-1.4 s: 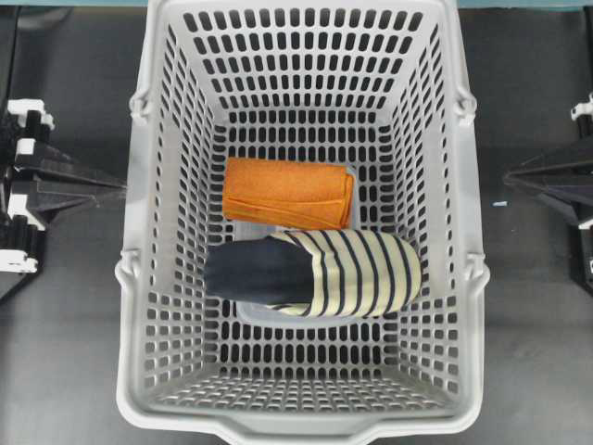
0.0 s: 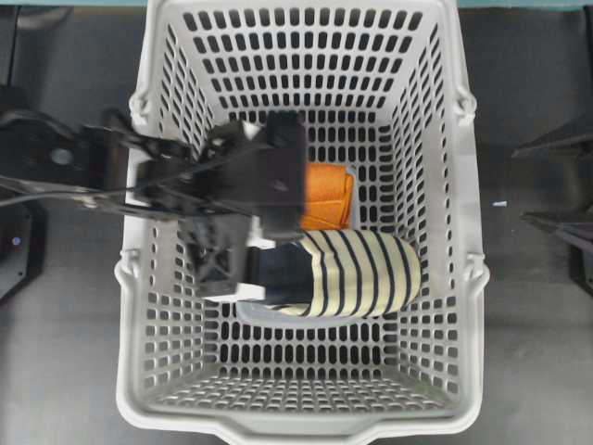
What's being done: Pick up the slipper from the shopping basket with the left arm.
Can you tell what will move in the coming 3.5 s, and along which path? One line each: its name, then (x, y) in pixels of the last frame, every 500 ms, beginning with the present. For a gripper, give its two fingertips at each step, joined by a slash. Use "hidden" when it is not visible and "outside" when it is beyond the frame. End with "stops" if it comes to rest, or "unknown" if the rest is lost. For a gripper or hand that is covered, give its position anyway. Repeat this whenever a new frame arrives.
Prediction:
striped cream and navy slipper: (312, 273) (312, 273) (310, 273) (303, 268) (304, 262) (306, 256) (307, 251) (307, 251)
left gripper: (246, 176)/(235, 277) (301, 210)/(290, 301) (308, 225)/(301, 308) (309, 221)/(297, 295) (309, 213)/(297, 289) (309, 205)/(297, 282) (309, 199)/(297, 277) (309, 199)/(297, 277)

